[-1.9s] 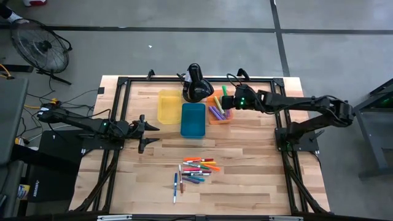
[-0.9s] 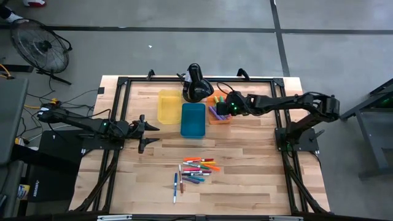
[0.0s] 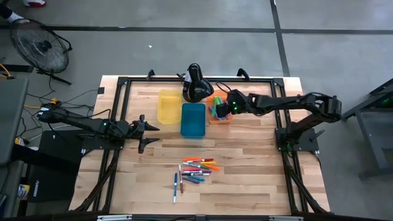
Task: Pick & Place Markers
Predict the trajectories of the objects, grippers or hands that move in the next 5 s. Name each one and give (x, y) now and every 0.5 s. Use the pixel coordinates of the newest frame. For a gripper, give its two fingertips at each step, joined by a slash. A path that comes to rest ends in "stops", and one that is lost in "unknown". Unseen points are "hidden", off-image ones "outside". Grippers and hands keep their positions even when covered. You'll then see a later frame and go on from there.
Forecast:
robot's right gripper: (219, 108)/(224, 107) (216, 119)/(220, 117) (214, 145)/(216, 140) (209, 155)/(211, 149) (209, 158)/(210, 152) (202, 159)/(202, 152) (203, 161)/(203, 154) (204, 160)/(204, 154) (204, 160)/(203, 154) (203, 161)/(203, 155) (203, 163)/(203, 159)

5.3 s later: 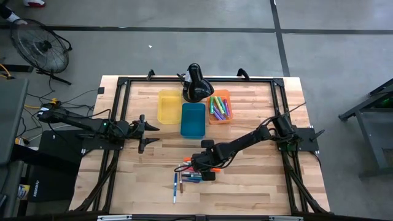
white marker with red cap: (200, 161) (201, 162) (201, 162) (200, 160) (196, 140) (193, 124) (192, 118) (195, 118) (198, 118) (194, 123) (189, 126)
robot's right gripper: (204, 163)/(204, 162) (204, 164)/(204, 163) (204, 162)/(204, 162) (203, 161)/(203, 160) (196, 142)/(197, 142) (191, 126)/(192, 125) (192, 121)/(193, 121) (195, 123)/(196, 122) (198, 122)/(199, 122) (197, 122)/(200, 121) (186, 131)/(190, 128)

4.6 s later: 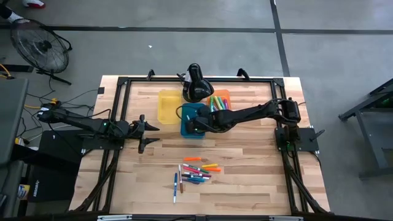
robot's right gripper: (196, 123)/(200, 122) (185, 135)/(189, 132) (189, 156)/(191, 152) (193, 165)/(194, 160) (194, 166)/(195, 161) (195, 167)/(196, 162) (196, 169)/(197, 164) (198, 169)/(199, 164) (199, 170)/(199, 167) (199, 171)/(200, 169) (201, 172)/(202, 170)

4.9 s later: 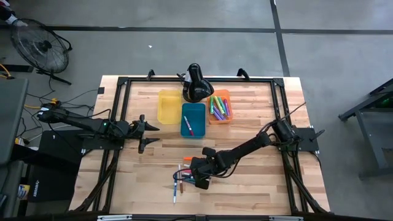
white marker with green cap: (196, 168) (196, 169) (196, 169) (196, 167) (195, 163) (193, 155) (195, 144) (201, 133) (200, 125) (194, 120) (195, 118)
robot's right gripper: (201, 173)/(201, 170) (201, 172)/(202, 171) (199, 171)/(199, 170) (198, 169)/(198, 168) (197, 166)/(197, 165) (194, 156)/(195, 155) (195, 146)/(195, 145) (203, 137)/(204, 137) (203, 128)/(203, 128) (194, 123)/(195, 123) (195, 122)/(196, 122)

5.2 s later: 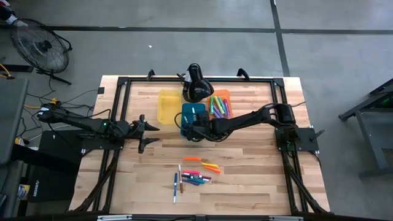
robot's right gripper: (195, 122)/(196, 122) (194, 122)/(197, 121) (191, 123)/(195, 122) (188, 139)/(191, 136) (191, 159)/(193, 155) (199, 173)/(200, 169) (202, 180)/(203, 175) stops

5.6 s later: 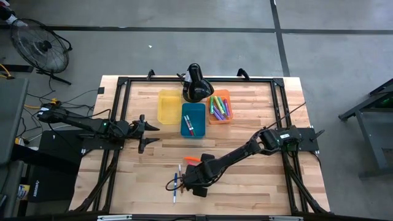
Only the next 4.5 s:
white marker with purple cap: hidden hidden (200, 161) (196, 146) (197, 136) (198, 128) (200, 119) (198, 114) (198, 115) (194, 121)
robot's right gripper: (203, 176)/(203, 175) (202, 170)/(202, 169) (205, 162)/(205, 161) (205, 146)/(206, 145) (205, 131)/(206, 131) (199, 134)/(199, 134) (200, 125)/(201, 125) (198, 119)/(198, 119) stops

